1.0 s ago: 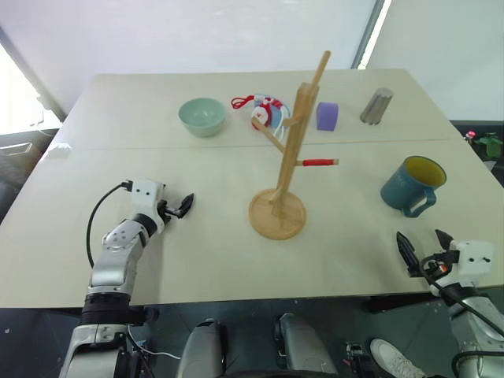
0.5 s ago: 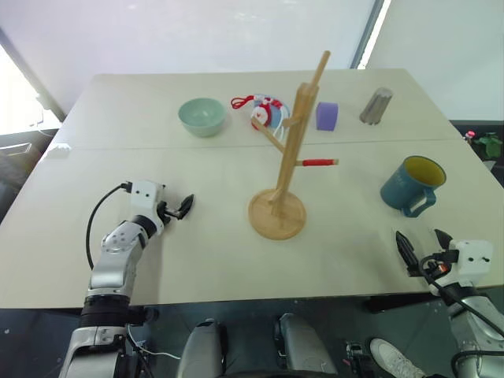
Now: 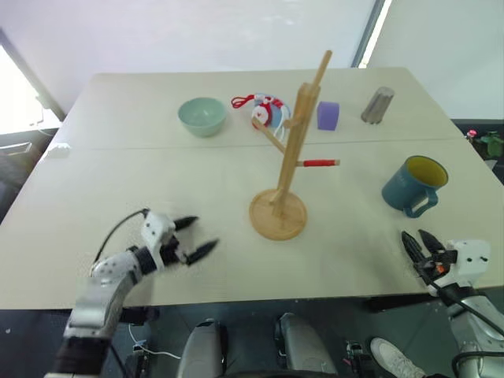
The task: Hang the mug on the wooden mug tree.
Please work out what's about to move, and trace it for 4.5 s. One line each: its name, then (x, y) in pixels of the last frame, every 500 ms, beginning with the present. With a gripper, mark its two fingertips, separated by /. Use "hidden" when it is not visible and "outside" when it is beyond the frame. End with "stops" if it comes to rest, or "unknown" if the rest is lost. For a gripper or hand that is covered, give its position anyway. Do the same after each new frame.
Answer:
blue mug with yellow interior: (414, 185) (414, 185) (420, 185) (424, 185) (424, 185) (424, 185) (380, 202) (324, 192) (318, 196) (311, 200)
wooden mug tree: (288, 164) (288, 164) (288, 164) (288, 164) (288, 164) (288, 164) (288, 164) (288, 164) (294, 165) (299, 165)
left gripper: (198, 217)/(219, 240) (249, 232)/(258, 273) (250, 229)/(261, 269) (252, 226)/(263, 267) (253, 224)/(264, 264) (255, 220)/(267, 259) (249, 216)/(261, 255) (239, 201)/(253, 236) (238, 190)/(252, 227) (236, 179)/(251, 217)
right gripper: (402, 231)/(419, 229) (402, 210)/(407, 209) (416, 209)/(420, 208) (421, 209)/(446, 212) (426, 203)/(432, 204) (432, 205)/(437, 204) (402, 194)/(406, 191) (345, 165)/(348, 161) (334, 169)/(345, 146) (323, 173)/(342, 131)

